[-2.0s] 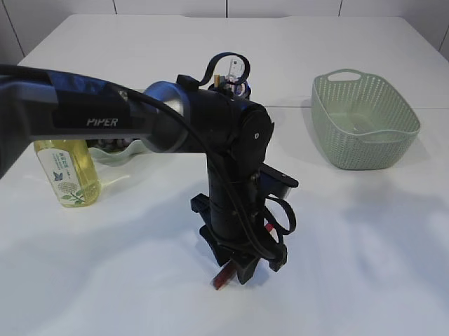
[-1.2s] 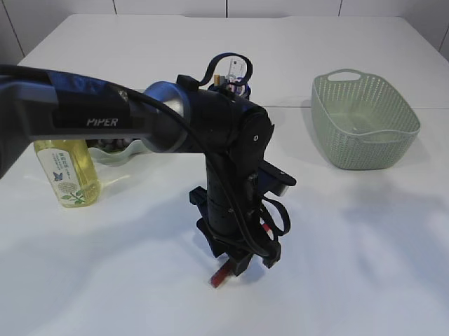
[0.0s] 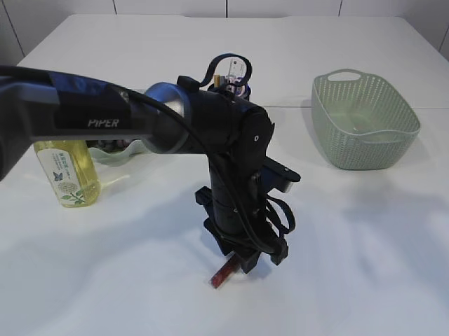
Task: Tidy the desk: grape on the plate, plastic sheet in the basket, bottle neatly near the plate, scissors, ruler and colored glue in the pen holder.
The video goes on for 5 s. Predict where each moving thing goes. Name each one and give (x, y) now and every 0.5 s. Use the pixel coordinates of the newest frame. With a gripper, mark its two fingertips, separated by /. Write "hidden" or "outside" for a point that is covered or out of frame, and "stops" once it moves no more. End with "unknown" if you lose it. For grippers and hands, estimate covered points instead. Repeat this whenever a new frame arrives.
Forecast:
red glitter glue tube: (242, 253) (243, 254) (243, 254) (237, 253) (219, 247) (229, 171) (247, 113) (244, 78) (237, 46) (233, 25) (234, 33)
robot's left gripper: (235, 255)/(253, 270) (236, 259)/(251, 271) (238, 263)/(246, 269) (236, 250)/(243, 255) (216, 254)/(224, 259) (222, 184)/(231, 188) (244, 122)/(254, 125) (256, 64)/(266, 66) (228, 19)/(237, 20) (238, 17)/(246, 18) (235, 37)/(242, 38)

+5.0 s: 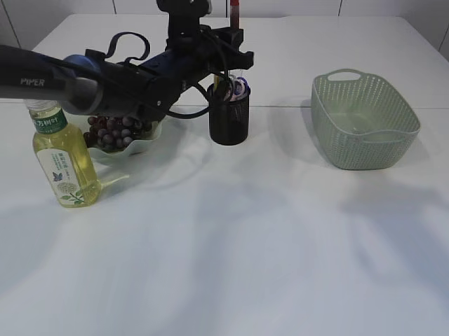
red glitter glue tube: (234, 32) (231, 69) (226, 110) stops
robot's left gripper: (235, 35)/(242, 36) (230, 48)/(238, 50) (227, 49)/(235, 50) (213, 48)/(226, 50) (159, 4)/(177, 5) (31, 10)/(55, 11) outside outside stops

